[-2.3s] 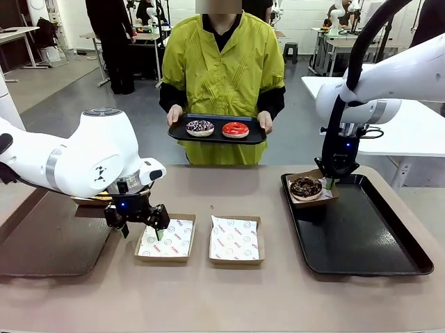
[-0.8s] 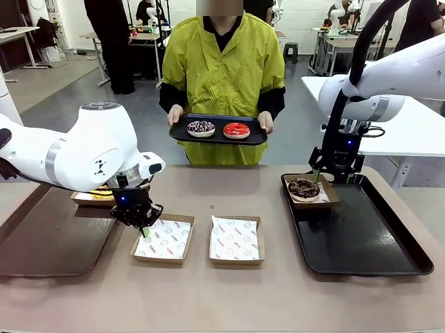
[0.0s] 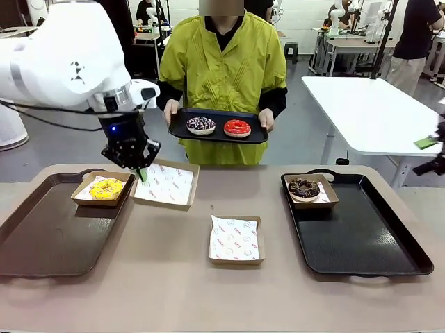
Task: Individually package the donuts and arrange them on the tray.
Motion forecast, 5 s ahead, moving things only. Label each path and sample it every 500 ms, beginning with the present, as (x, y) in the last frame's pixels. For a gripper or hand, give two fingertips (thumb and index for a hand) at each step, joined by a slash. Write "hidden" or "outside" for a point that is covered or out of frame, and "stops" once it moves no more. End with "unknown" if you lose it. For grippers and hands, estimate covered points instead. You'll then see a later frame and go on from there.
paper-lined cardboard box: (165, 185) (173, 164) (177, 159) (177, 159) (177, 159) (177, 161) (177, 161) (178, 161) (141, 169) (90, 183) (68, 189)
dark donut with colourful sprinkles: (201, 126) (200, 124) (199, 121) (198, 118) (189, 145) (182, 158) (182, 158) (183, 158) (149, 167) (101, 181) (80, 188)
red glazed donut: (237, 128) (237, 127) (235, 127) (237, 129) (238, 134) (240, 135) (237, 135) (230, 134) (224, 132) (225, 132) (230, 131)
small black tray: (218, 126) (217, 125) (217, 126) (219, 128) (220, 130) (222, 133) (219, 133) (211, 133) (205, 132) (206, 131) (211, 131)
hand on the left: (174, 113)/(169, 123) (198, 103)/(189, 112) (215, 113)/(213, 121) (212, 114)/(214, 120) (211, 139)/(207, 146) (200, 153)/(194, 164) (184, 129)/(180, 134) (168, 124)/(163, 128) (160, 124)/(155, 128) (160, 124)/(155, 129) (166, 123)/(161, 127)
hand on the right: (264, 126)/(268, 131) (263, 125)/(268, 130) (262, 125)/(267, 131) (263, 127)/(268, 132) (265, 130)/(270, 135) (266, 130)/(271, 135) (263, 130)/(268, 134) (255, 129)/(260, 134) (249, 128)/(254, 133) (251, 128)/(256, 133) (256, 127)/(261, 133)
robot's left gripper: (143, 182)/(143, 182) (151, 159)/(150, 159) (155, 155)/(154, 155) (155, 155)/(155, 155) (155, 155)/(155, 155) (155, 155)/(155, 155) (155, 155)/(155, 155) (155, 155)/(155, 155) (129, 161)/(129, 161) (64, 174)/(64, 174) (42, 183)/(41, 183)
robot's right gripper: (411, 172)/(410, 148) (438, 182)/outside (435, 187)/outside (436, 187)/outside (436, 187)/outside (436, 187)/outside (436, 187)/outside (436, 187)/outside (407, 188)/(401, 158) (349, 187)/(325, 164) (329, 196)/(300, 179)

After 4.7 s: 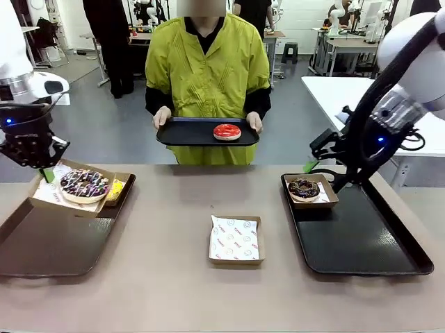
paper-lined cardboard box: (72, 188) (65, 190) (65, 190) (50, 199) (46, 205) (48, 207) (51, 211) (56, 217) (60, 223) (59, 225) (59, 226)
paper-lined cardboard box: (236, 240) (236, 240) (236, 240) (236, 240) (236, 240) (236, 240) (236, 240) (236, 240) (237, 240) (237, 240) (235, 226)
dark donut with colourful sprinkles: (84, 186) (77, 189) (77, 189) (61, 198) (57, 204) (59, 207) (61, 210) (66, 215) (70, 220) stops
red glazed donut: (227, 132) (233, 131) stops
small black tray: (208, 131) (213, 130) stops
hand on the left: (162, 124)/(157, 128) (168, 123)/(163, 127) (171, 122)/(166, 126) stops
hand on the right: (253, 128)/(258, 133) (259, 127)/(264, 133) (262, 126)/(266, 132) (263, 127)/(268, 132) (263, 127)/(268, 133) (263, 127)/(268, 133) (263, 127)/(268, 133) (263, 127)/(268, 133) (263, 127)/(268, 133) (262, 127)/(267, 133) outside
robot's left gripper: (50, 180)/(50, 180) (42, 182)/(42, 182) (42, 183)/(41, 183) (26, 192)/(25, 192) (24, 197)/(24, 197) (26, 199)/(26, 199) (30, 203)/(30, 203) (35, 215)/(34, 215) (52, 212)/(27, 211) (55, 211)/(23, 210) (56, 210)/(21, 208)
robot's right gripper: (334, 191)/(307, 171) (329, 195)/(300, 178) (329, 195)/(300, 178) (304, 218)/(270, 212) (288, 237)/(254, 235) (283, 237)/(249, 235) (283, 236)/(249, 234) (280, 237)/(246, 235) (265, 240)/(256, 240) (261, 241)/(258, 241) (260, 241)/(259, 241)

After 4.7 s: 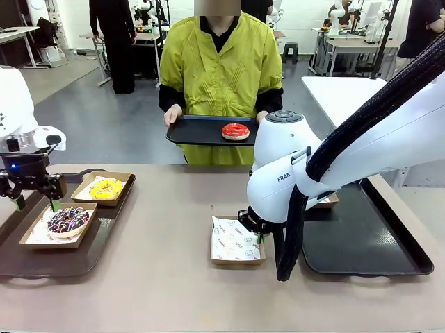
paper-lined cardboard box: (238, 240) (233, 217) (229, 193) (228, 174) (231, 162) (233, 159) (233, 159) (233, 161) (233, 161) (233, 161) (257, 157)
red glazed donut: (236, 132) (235, 132) (234, 132) (232, 131) (230, 130) (229, 129) (223, 133) (224, 148) (229, 158) (230, 159) (252, 156)
small black tray: (217, 130) (216, 130) (216, 130) (214, 129) (212, 129) (213, 130) (217, 131) (220, 133) (218, 134) (211, 134) (205, 134)
hand on the left: (172, 122)/(168, 126) (172, 122)/(167, 127) (172, 122)/(167, 127) (185, 111)/(177, 117) (211, 108)/(204, 116) (238, 121)/(237, 132) (235, 126)/(231, 135) (236, 136)/(235, 146) (214, 131)/(212, 141) (170, 122)/(162, 128) (161, 128)/(154, 133)
robot's left gripper: (54, 211)/(24, 210) (56, 210)/(21, 208) (39, 182)/(11, 195) outside outside stops
robot's right gripper: (261, 241)/(258, 241) (260, 241)/(259, 241) (254, 209)/(254, 209) (252, 166)/(252, 166) (254, 154)/(253, 154) (255, 154)/(254, 154) (254, 154)/(254, 154) (254, 154)/(254, 154) (255, 154)/(254, 154) (255, 154)/(254, 154) (266, 149)/(266, 149)

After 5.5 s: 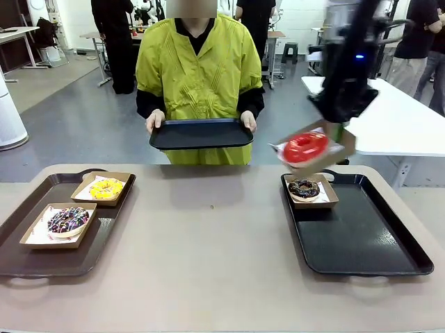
paper-lined cardboard box: (315, 148) (364, 177) (363, 182) (363, 183) (365, 191) (365, 208) (360, 217) (353, 230) (351, 231) stops
red glazed donut: (306, 149) (355, 178) (355, 184) (355, 185) (357, 193) (358, 209) (352, 218) (346, 230) (343, 232) stops
small black tray: (202, 134) (227, 133) (275, 118) (302, 108) (328, 105) (364, 113) (374, 122) (375, 127) stops
hand on the left: (157, 127)/(151, 133) (182, 128)/(178, 137) (241, 119)/(239, 129) (286, 113)/(287, 120) (332, 113)/(335, 119) (369, 121)/(373, 129) (379, 127)/(384, 136) (378, 133)/(382, 141) stops
hand on the right: (247, 126)/(252, 132) (264, 119)/(270, 123) (293, 103)/(300, 103) (302, 92)/(310, 88) (314, 90)/(322, 85) (341, 98)/(347, 94) (348, 107)/(356, 105) (352, 112)/(362, 106) (350, 113)/(359, 108) stops
robot's right gripper: (340, 139)/(339, 139) (381, 166)/(381, 166) (381, 174)/(380, 174) (381, 173)/(380, 173) (386, 188)/(386, 188) (387, 205)/(386, 205) (381, 217)/(380, 217) (373, 228)/(372, 228) (383, 230)/(358, 225) (385, 228)/(357, 222) (389, 224)/(356, 218)

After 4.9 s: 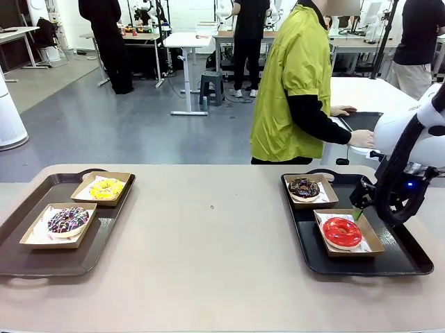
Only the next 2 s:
robot's right gripper: (389, 224)/(356, 218) (383, 189)/(359, 178) (432, 156)/(432, 127) outside outside

